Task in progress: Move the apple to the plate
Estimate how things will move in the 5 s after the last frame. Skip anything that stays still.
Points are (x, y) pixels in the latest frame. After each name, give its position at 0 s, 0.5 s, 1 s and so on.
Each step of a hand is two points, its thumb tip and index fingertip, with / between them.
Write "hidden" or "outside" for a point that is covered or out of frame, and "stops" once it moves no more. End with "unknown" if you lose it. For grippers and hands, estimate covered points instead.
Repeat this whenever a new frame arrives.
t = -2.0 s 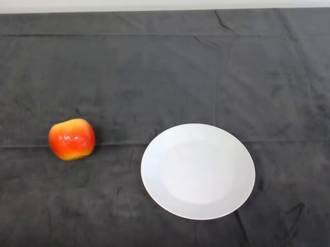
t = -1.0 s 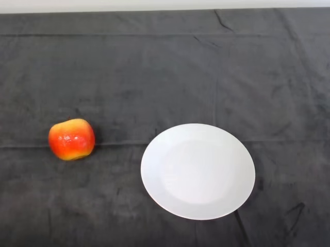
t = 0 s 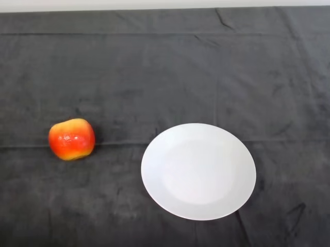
red and yellow apple: (72, 139) (72, 139) (72, 139) (72, 139) (78, 140) (91, 142) (96, 143) (91, 141) (86, 116) (100, 99) (137, 94)
black robot hand: outside (7, 136)/(0, 123) (59, 148)/(1, 111) (87, 160)/(23, 91) (103, 169)/(49, 92) (111, 165)/(64, 94) (110, 161)/(78, 96) (107, 158)/(94, 113) (103, 136)/(88, 89) (116, 121)/(103, 67) (152, 120)/(144, 61)

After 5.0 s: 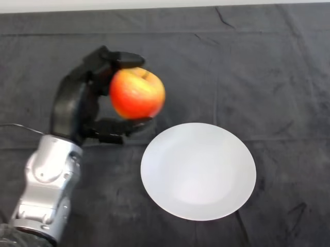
red and yellow apple: (137, 94) (185, 122) (195, 160) (195, 165) (199, 152) (199, 161) (196, 159) (202, 154) (208, 158) (199, 154) (203, 155)
black robot hand: (152, 120)/(144, 61) (197, 151)/(196, 92) (205, 189)/(211, 134) (204, 193)/(210, 137) (193, 202)/(178, 99) (145, 169)/(113, 64) (116, 153)/(60, 50) (79, 143)/(3, 51) (48, 140)/(0, 64) (6, 138)/(0, 93) outside

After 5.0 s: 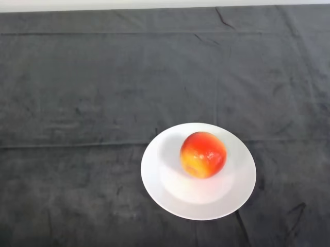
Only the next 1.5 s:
red and yellow apple: (203, 155) (209, 159) (203, 155) (206, 157)

